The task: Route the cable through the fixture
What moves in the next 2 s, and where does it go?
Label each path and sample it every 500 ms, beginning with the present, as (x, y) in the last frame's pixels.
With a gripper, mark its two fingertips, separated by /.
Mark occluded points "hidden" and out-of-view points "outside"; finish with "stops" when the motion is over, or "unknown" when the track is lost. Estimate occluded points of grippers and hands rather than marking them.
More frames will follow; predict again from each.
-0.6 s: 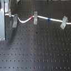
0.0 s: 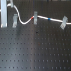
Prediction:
white cable with red and blue tape: (31, 19) (31, 20) (31, 20) (32, 19) (33, 18)
robot gripper: (12, 7)/(12, 6) (15, 7)/(15, 5) (14, 10)/(14, 9) (13, 15)/(12, 13) (12, 17)/(11, 15)

